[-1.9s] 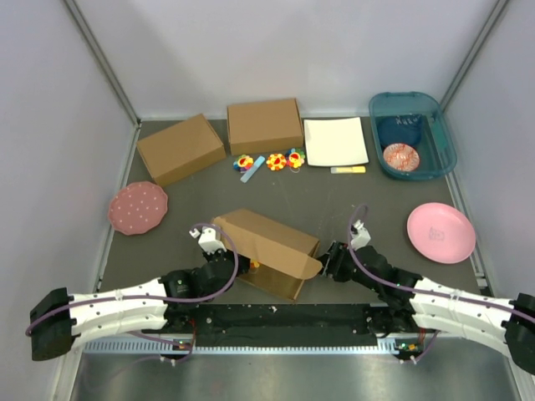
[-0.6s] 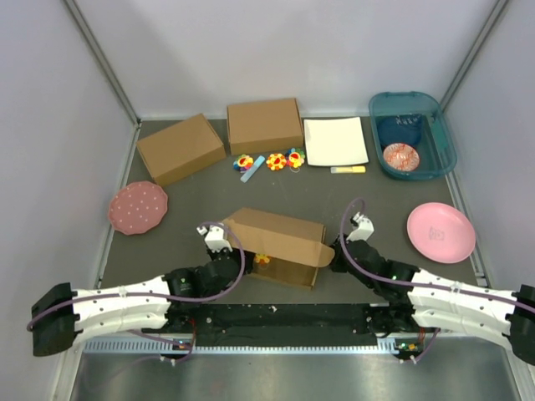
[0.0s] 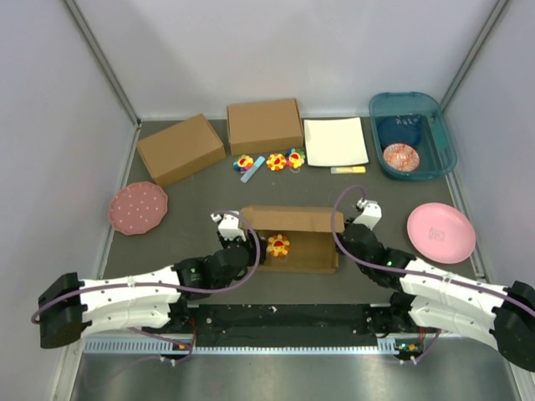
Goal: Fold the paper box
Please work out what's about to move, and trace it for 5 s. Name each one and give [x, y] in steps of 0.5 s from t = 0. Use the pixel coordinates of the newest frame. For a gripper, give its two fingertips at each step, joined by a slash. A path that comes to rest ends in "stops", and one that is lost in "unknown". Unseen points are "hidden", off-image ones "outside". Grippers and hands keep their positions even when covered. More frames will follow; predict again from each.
brown cardboard box: [293, 239] [292, 239] [289, 239] [289, 239] [289, 242] [291, 246] [293, 246] [293, 249] [291, 250] [290, 237] [291, 226]
robot's left gripper: [249, 239]/[265, 240] [246, 254]/[258, 257] [232, 249]/[244, 252] [206, 238]/[218, 238] [200, 224]/[221, 222] [223, 235]/[246, 235] [236, 244]/[254, 245] [238, 252]/[254, 252] [235, 258]/[253, 256] [242, 245]/[258, 242] [239, 230]/[259, 227]
robot's right gripper: [337, 233]/[337, 233] [339, 232]/[339, 232] [343, 235]/[357, 236] [359, 204]/[374, 205] [302, 220]/[313, 217] [311, 240]/[324, 237] [320, 235]/[333, 233] [328, 241]/[345, 241] [323, 259]/[337, 260] [320, 241]/[330, 243] [324, 225]/[339, 228]

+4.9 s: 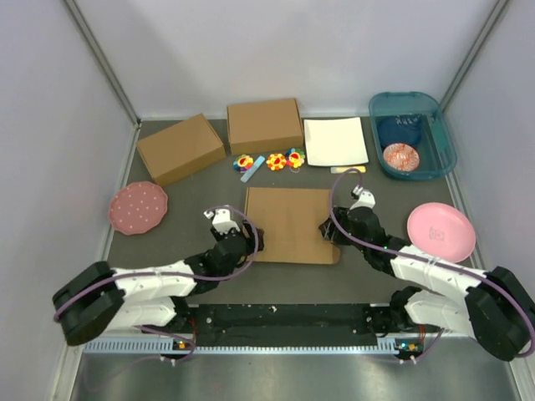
robot's left gripper: [242, 233]/[261, 229] [224, 213]/[244, 207] [244, 219]/[258, 217] [247, 225]/[257, 223] [225, 218]/[242, 214] [231, 231]/[233, 231] [240, 234]/[241, 234] [242, 237]/[243, 237] [241, 233]/[242, 233] [241, 230]/[241, 230] [240, 227]/[241, 227]
robot's right gripper: [321, 226]/[335, 228] [332, 209]/[346, 213] [324, 209]/[335, 211] [326, 213]/[334, 215] [338, 211]/[350, 214] [343, 234]/[343, 234] [337, 236]/[337, 236] [335, 237]/[335, 237] [339, 233]/[339, 233] [343, 225]/[343, 225] [344, 225]/[344, 225]

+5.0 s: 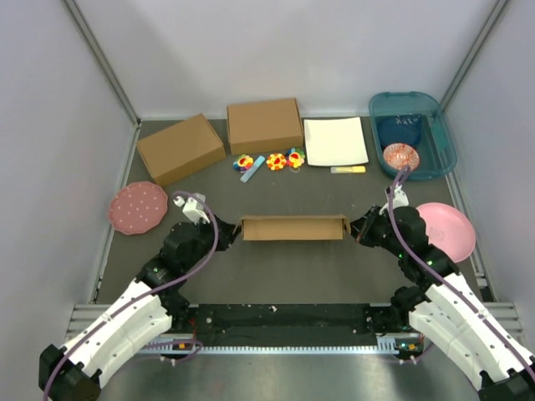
brown cardboard box: [293, 228] [293, 227] [292, 219] [292, 213] [292, 210] stops
robot's left gripper: [240, 227]/[241, 227] [238, 223]/[240, 223] [237, 215]/[241, 215] [224, 209]/[236, 206] [209, 212]/[223, 208] [190, 210]/[209, 203] [192, 204]/[211, 198] [198, 197]/[219, 194] [214, 198]/[235, 200] [225, 191]/[244, 197] [230, 191]/[242, 196]
robot's right gripper: [344, 225]/[344, 225] [343, 220]/[343, 220] [342, 210]/[342, 210] [354, 195]/[358, 197] [358, 187]/[375, 188] [341, 191]/[356, 189] [343, 193]/[350, 191] [344, 193]/[347, 193] stops

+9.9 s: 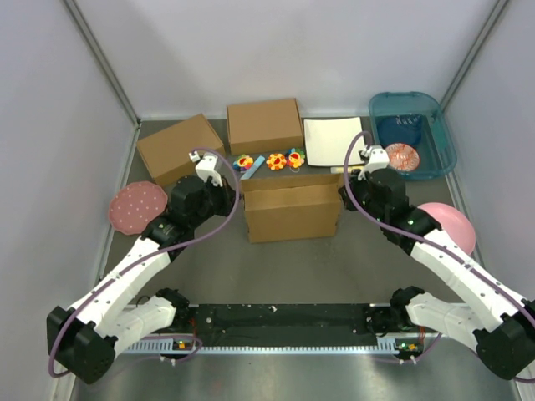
robot's right gripper: [339, 191]/[339, 191] [338, 191]/[338, 191] [338, 194]/[338, 194] [338, 194]/[338, 194] [336, 198]/[342, 197] [341, 194]/[350, 193] [340, 190]/[341, 190] stops

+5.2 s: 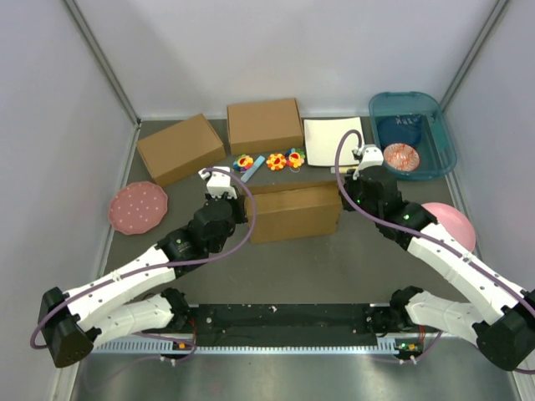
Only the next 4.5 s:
robot's left gripper: [242, 195]/[243, 195] [244, 194]/[244, 194] [247, 194]/[247, 194] [248, 201]/[248, 201] stops

